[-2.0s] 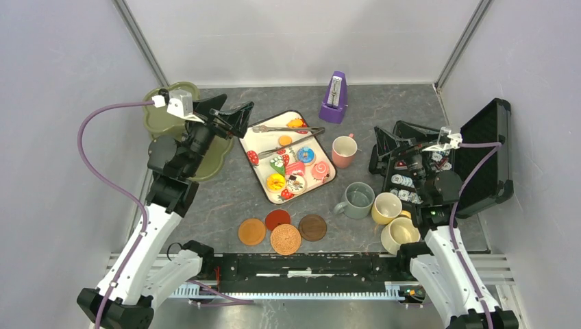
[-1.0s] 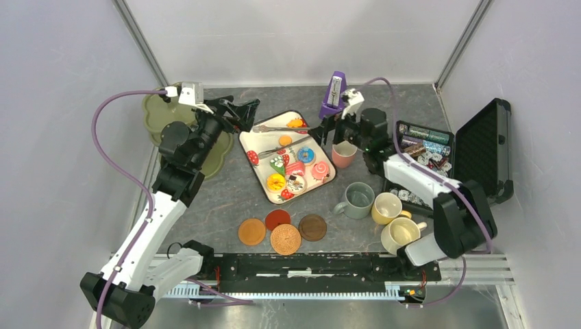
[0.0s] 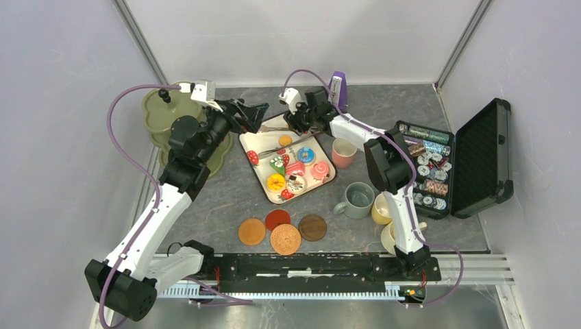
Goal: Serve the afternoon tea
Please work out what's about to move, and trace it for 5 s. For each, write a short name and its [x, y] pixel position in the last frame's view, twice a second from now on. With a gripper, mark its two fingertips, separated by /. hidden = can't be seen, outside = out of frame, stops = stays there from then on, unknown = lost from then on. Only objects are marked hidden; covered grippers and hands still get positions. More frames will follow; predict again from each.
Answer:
metal tongs: [289, 137] [289, 136] [290, 127] [290, 119] [304, 102] [311, 98] [302, 107] [305, 115] [308, 118] stops
yellow pastry: [276, 183] [275, 182] [270, 178] [264, 174] stops
white donut with chocolate topping: [296, 184] [295, 183] [289, 181] [282, 179] stops
robot's left gripper: [245, 99]/[267, 103] [247, 100]/[269, 104] [247, 100]/[269, 104] [248, 99]/[269, 103] [269, 108]/[287, 109] [309, 128]/[321, 132] [306, 129]/[319, 133] [300, 133]/[314, 136] [303, 136]/[318, 141] [305, 138]/[319, 142] [307, 140]/[320, 144]
robot's right gripper: [289, 129]/[295, 119] [284, 130]/[286, 126] [281, 127]/[281, 127] [291, 112]/[291, 112] [303, 99]/[303, 99] [304, 97]/[304, 97] [294, 107]/[294, 107] [297, 118]/[297, 118] [300, 122]/[300, 122] stops

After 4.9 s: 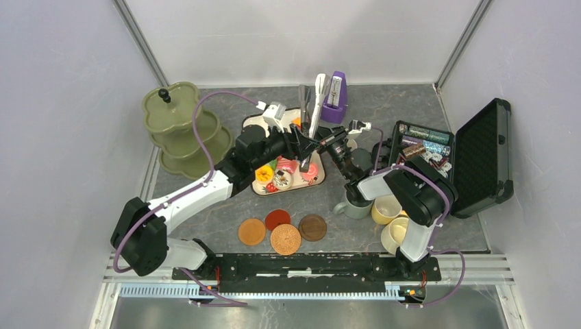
metal tongs: [310, 120] [309, 123] [312, 120] [275, 120] [252, 165] [260, 171] [258, 176] [259, 181] stops
robot's left gripper: [307, 140]/[320, 144] [308, 143]/[317, 145] [301, 138]/[310, 140] [268, 135]/[280, 136] [239, 177]/[253, 178] [248, 181]/[260, 182] [244, 191]/[256, 192] stops
robot's right gripper: [302, 124]/[302, 124] [303, 125]/[303, 126] [316, 124]/[315, 128] [319, 112]/[328, 110] [331, 117]/[345, 111] stops

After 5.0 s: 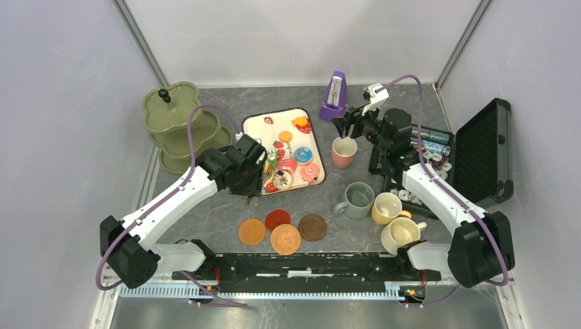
metal tongs: [260, 181] [261, 181] [261, 181] [257, 164] [252, 147] [244, 137] [232, 142] [229, 142] [233, 143] [244, 154] [257, 170]
yellow pastry: [265, 169] [265, 167] [266, 165] [255, 149] [243, 132] [228, 123] hidden hidden hidden hidden hidden
robot's left gripper: [246, 193]/[259, 194] [247, 195]/[261, 196] [248, 194]/[260, 195] [241, 178]/[252, 179] [242, 153]/[251, 155] [230, 148]/[239, 150] [219, 154]/[228, 155] [214, 154]/[226, 156] [221, 155]/[233, 157] [237, 158]/[250, 159] [242, 178]/[256, 178]

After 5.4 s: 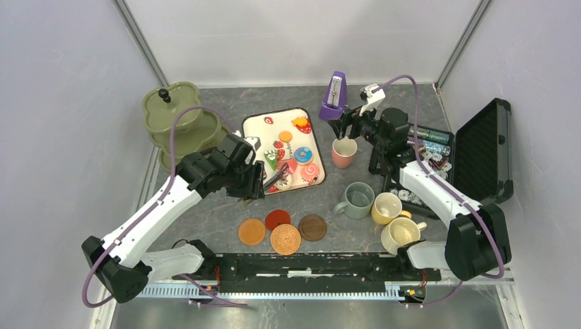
metal tongs: [268, 184] [270, 187] [273, 189] [274, 189] [272, 184] [258, 167] [242, 152] [223, 159] [218, 161] [219, 163] [248, 164]
robot's left gripper: [250, 195]/[264, 196] [254, 198]/[269, 200] [258, 200]/[272, 203] [262, 200]/[275, 204] [256, 197]/[266, 200] [238, 182]/[248, 184] [229, 162]/[238, 164] [213, 170]/[222, 171] [209, 170]/[223, 172] [213, 173]/[227, 173] [253, 164]/[267, 166]

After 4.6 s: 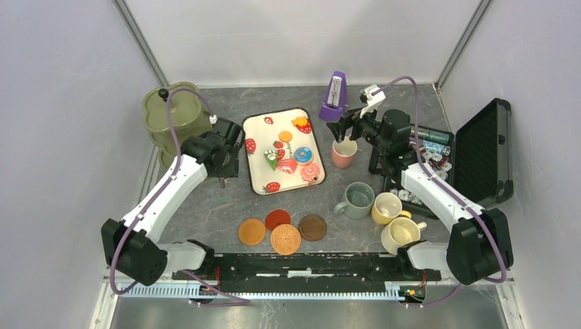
metal tongs: [219, 164] [258, 164] [294, 164] [296, 163] [297, 162] [290, 147] [246, 165] [209, 178] [194, 178] [186, 171] [184, 167]
blue donut: [303, 155] [303, 155] [303, 155] [304, 154] [304, 152] [298, 132] hidden hidden hidden hidden hidden
robot's left gripper: [218, 174]/[232, 174] [264, 164]/[278, 167] [279, 170]/[292, 173] [283, 168]/[296, 172] [284, 168]/[294, 172] [279, 156]/[288, 159] [241, 173]/[251, 176] [212, 187]/[222, 185] [197, 188]/[206, 183] [190, 184]/[197, 177] [189, 176]/[195, 168]

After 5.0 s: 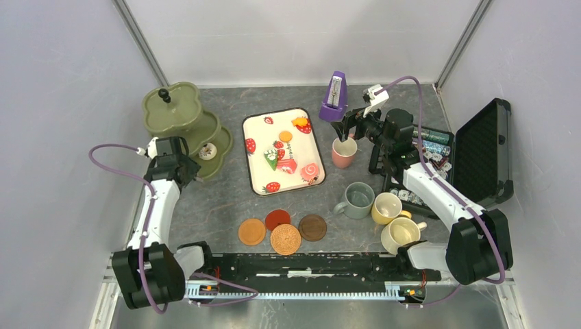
metal tongs: [184, 166] [184, 166] [188, 174] [208, 174] [241, 173] [265, 167] [268, 175] [269, 175] [263, 166] [252, 150] [241, 134]
green cake slice: [271, 158] [271, 158] [271, 158] [271, 158] [271, 158] [271, 158] hidden hidden hidden hidden [228, 107]
robot's left gripper: [190, 176]/[196, 168] [189, 177]/[198, 167] [191, 183]/[199, 174] [210, 189]/[218, 181] [237, 184]/[247, 181] [255, 174]/[266, 175] [260, 181]/[272, 183] [262, 184]/[273, 186] [264, 182]/[272, 183] [261, 173]/[269, 174] [242, 146]/[250, 147]

